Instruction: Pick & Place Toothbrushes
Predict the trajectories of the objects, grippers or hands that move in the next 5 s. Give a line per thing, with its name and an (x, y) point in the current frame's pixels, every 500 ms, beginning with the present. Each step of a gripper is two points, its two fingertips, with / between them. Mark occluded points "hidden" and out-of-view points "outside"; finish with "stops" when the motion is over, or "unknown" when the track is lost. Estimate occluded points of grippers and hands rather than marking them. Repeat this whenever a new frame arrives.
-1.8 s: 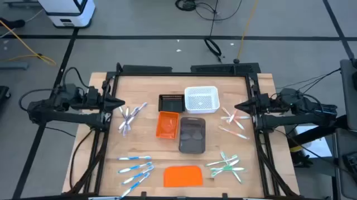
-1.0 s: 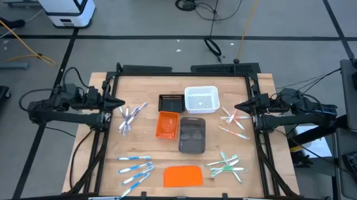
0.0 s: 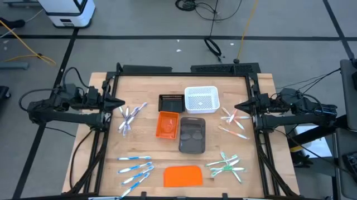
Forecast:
robot's right gripper: (234, 106)/(234, 106) (234, 105)/(234, 105) (234, 105)/(234, 105) (228, 104)/(228, 104) (216, 112)/(216, 112) (219, 141)/(219, 141) (222, 153)/(222, 153) (220, 158)/(220, 158) (219, 162)/(219, 158) stops

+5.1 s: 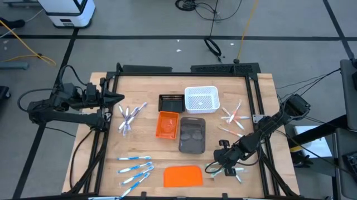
green and white toothbrush: (222, 162) (222, 163) (221, 158) (216, 145) (209, 128) (204, 116) (197, 112) stops
robot's left gripper: (126, 96)/(126, 97) (126, 96)/(126, 97) (126, 96)/(126, 97) (126, 96)/(125, 97) (126, 96)/(126, 97) (139, 97)/(139, 98) (161, 102)/(161, 103) (178, 106)/(178, 107) (186, 112)/(186, 116) (190, 108)/(191, 117) (200, 109)/(200, 118)
robot's right gripper: (219, 164)/(219, 161) (219, 163)/(219, 163) (220, 157)/(220, 157) (217, 143)/(217, 143) (207, 126)/(207, 126) (202, 113)/(202, 113) (196, 110)/(196, 110) stops

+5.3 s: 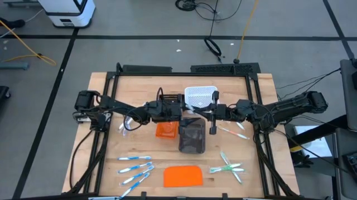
green and white toothbrush: (195, 111) (195, 111) (195, 111) (195, 111) (192, 112) (183, 112) (173, 111) (170, 115) (170, 118) (170, 120) (171, 122)
robot's left gripper: (200, 109)/(201, 118) (200, 109)/(201, 118) (200, 113)/(200, 114) (200, 113)/(200, 114) (197, 112)/(197, 113) (184, 109)/(184, 109) (173, 113)/(173, 113) (170, 119)/(171, 119) (170, 125)/(170, 126) stops

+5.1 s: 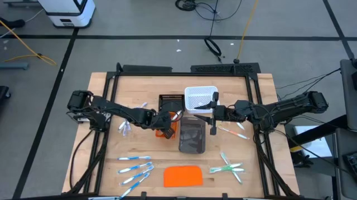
robot's left gripper: (167, 123)/(169, 125) (152, 118)/(154, 119) (136, 113)/(138, 115) (130, 114)/(132, 115) (133, 113)/(135, 115) (134, 114)/(136, 115) (135, 113)/(137, 114) (135, 113)/(137, 114) (137, 112)/(138, 114) (138, 113)/(140, 115) (138, 110)/(143, 115)

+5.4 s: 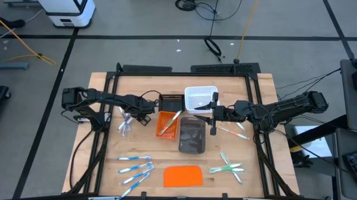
purple and white toothbrush: (136, 111) (136, 111) (140, 109) (151, 106) (166, 103) (175, 108) (183, 112) (189, 115) (191, 116) stops
robot's left gripper: (135, 113)/(139, 117) (139, 115)/(140, 116) (142, 113)/(142, 113) (144, 105)/(145, 105) (164, 106)/(165, 106) (176, 109)/(176, 109) (184, 112)/(184, 113) (194, 116)/(194, 117) (195, 115)/(195, 116) (195, 115)/(195, 117) (193, 111)/(194, 117)

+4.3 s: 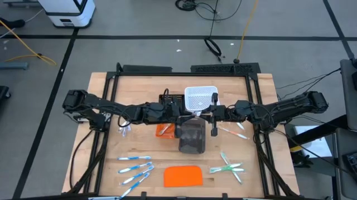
purple and white toothbrush: (191, 117) (191, 117) (193, 120) (196, 124) (199, 129) (201, 133) (200, 135) (198, 136) (194, 136) stops
robot's left gripper: (195, 115)/(195, 117) (194, 112)/(195, 116) (188, 107)/(190, 115) (185, 106)/(187, 114) stops
robot's right gripper: (194, 113)/(194, 113) (194, 114)/(194, 114) (195, 116)/(195, 116) (196, 124)/(196, 124) (199, 129)/(199, 129) (201, 132)/(201, 132) (201, 134)/(201, 134) (200, 136)/(200, 133) (200, 138)/(200, 132) stops

